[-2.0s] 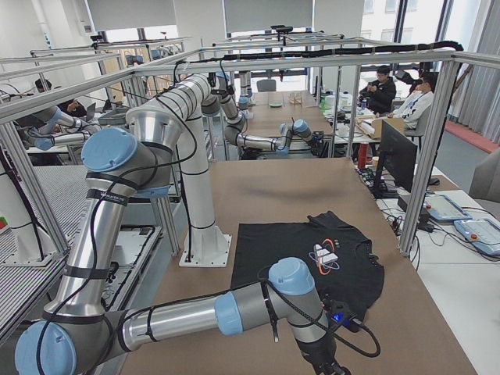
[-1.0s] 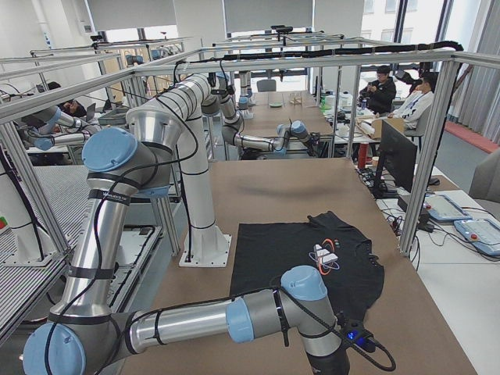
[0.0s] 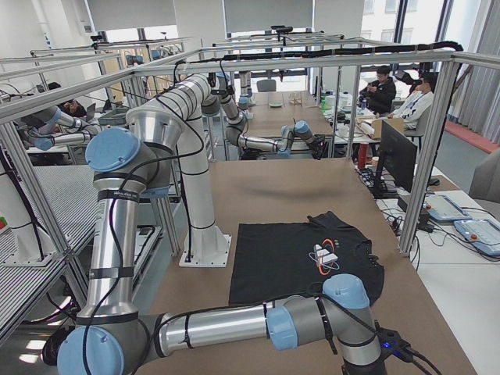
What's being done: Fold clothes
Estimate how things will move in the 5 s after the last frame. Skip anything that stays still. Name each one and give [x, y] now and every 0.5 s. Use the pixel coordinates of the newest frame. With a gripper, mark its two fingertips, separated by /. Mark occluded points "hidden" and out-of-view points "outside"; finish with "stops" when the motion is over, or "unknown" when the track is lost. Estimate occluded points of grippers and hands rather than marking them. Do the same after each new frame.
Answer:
left gripper: [316, 159]/[320, 159] [327, 169]/[330, 168] [336, 178]/[339, 176] [337, 183]/[340, 181] [339, 188]/[342, 186] [340, 190]/[343, 188] stops
right gripper: outside outside outside outside [364, 334]/[369, 332] [363, 336]/[368, 334] [361, 337]/[366, 336] [359, 330]/[362, 329] [357, 317]/[360, 315] [358, 293]/[361, 291] [359, 269]/[362, 267]

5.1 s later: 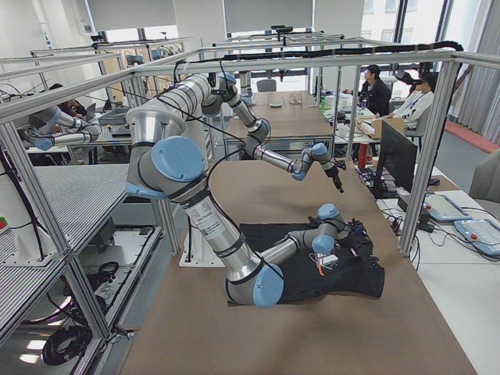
left gripper: [341, 193]/[344, 191] [339, 197]/[343, 195] [338, 200]/[341, 199] [336, 204]/[339, 203] [332, 210]/[336, 208] [328, 215]/[333, 213] [329, 214]/[333, 212] [331, 210]/[334, 209] [333, 214]/[335, 213] [336, 229]/[338, 228] [337, 232]/[340, 231]
right gripper: [359, 263]/[362, 262] [359, 263]/[362, 262] [359, 263]/[362, 262] [360, 264]/[363, 262] [360, 266]/[365, 263] [360, 268]/[367, 265] [360, 269]/[367, 265] [360, 269]/[368, 265] [360, 270]/[367, 267] stops

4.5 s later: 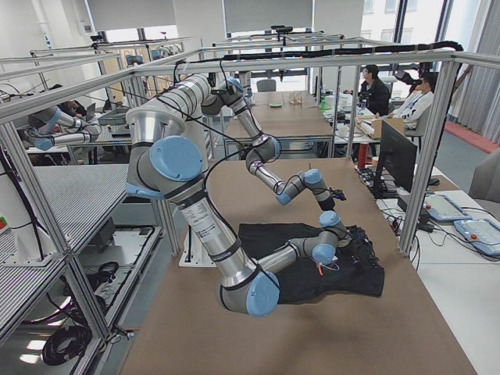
left gripper: [336, 230]/[338, 229] [337, 233]/[340, 231] [337, 234]/[340, 232] [327, 220]/[330, 219] [317, 206]/[320, 205] stops
right gripper: [360, 273]/[365, 270] [360, 273]/[364, 272] [358, 274]/[362, 272] [347, 271]/[352, 269] [336, 268]/[341, 266] [328, 273]/[333, 270] [324, 274]/[329, 272] [323, 271]/[327, 269] [321, 269]/[325, 267] stops

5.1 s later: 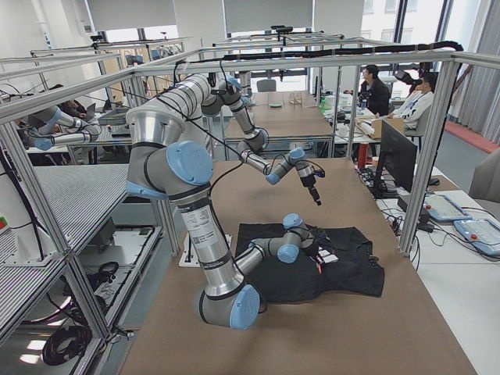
left gripper: [318, 205]/[321, 205] [318, 205]/[322, 205] [319, 205]/[322, 205] [318, 205]/[321, 204] [316, 202]/[319, 201] [306, 201]/[309, 200] [289, 201]/[292, 199] [278, 203]/[282, 202] [272, 207]/[276, 206] stops
right gripper: [320, 266]/[323, 265] [319, 266]/[322, 265] [318, 266]/[321, 265] [318, 267]/[321, 265] [320, 270]/[326, 268] [312, 281]/[318, 279] [290, 301]/[296, 300] [272, 310]/[277, 309] [256, 311]/[261, 309] [243, 310]/[247, 307] [231, 309]/[235, 305]

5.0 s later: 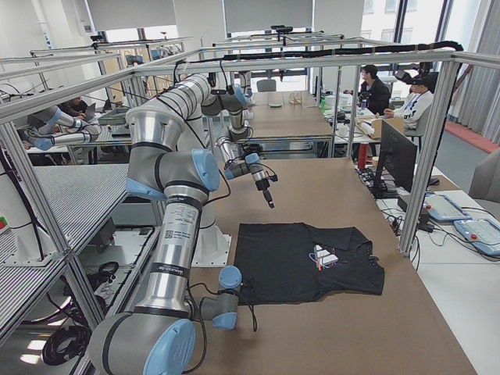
black printed T-shirt: [305, 262] [305, 262] [305, 262] [305, 262] [305, 262] [305, 262] [305, 262] [304, 262] [302, 261] [290, 257] [276, 253]
left gripper: [271, 208]/[274, 207] [267, 210]/[270, 209] [262, 213]/[265, 212] [257, 216]/[260, 215] [247, 221]/[250, 219] [242, 224]/[244, 222] [240, 224]/[243, 223] [240, 219]/[242, 218] [240, 212]/[242, 211] [233, 200]/[236, 200] [226, 189]/[228, 189]
right gripper: [231, 309]/[235, 305] [231, 307]/[234, 304] [230, 306]/[234, 304] [230, 305]/[233, 303] [230, 305]/[233, 303] [230, 304]/[233, 303] [230, 304]/[233, 303] [234, 299]/[236, 298] [238, 294]/[240, 293] [233, 273]/[235, 273] [227, 251]/[230, 251]

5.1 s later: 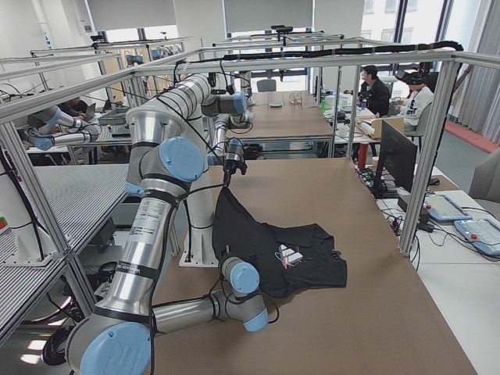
black printed T-shirt: [273, 252] [273, 252] [281, 251] [289, 251] [295, 252] [295, 255] [296, 257] [297, 257] [298, 258] stops
left gripper: [224, 186]/[227, 186] [233, 183]/[235, 183] [253, 184]/[256, 184] [277, 186]/[279, 186] [293, 191]/[296, 190] [301, 198]/[304, 197] [304, 200]/[306, 200] [305, 202]/[308, 201] [306, 202]/[310, 200] [307, 201]/[312, 198] [307, 201]/[313, 196]
right gripper: [226, 246]/[228, 246] [242, 248]/[245, 248] [261, 244]/[264, 244] [281, 238]/[283, 238] [299, 244]/[301, 244] [315, 265]/[317, 265] [321, 272]/[323, 272] [323, 276]/[325, 276] [321, 278]/[325, 277] [318, 279]/[324, 278] [316, 280]/[323, 278]

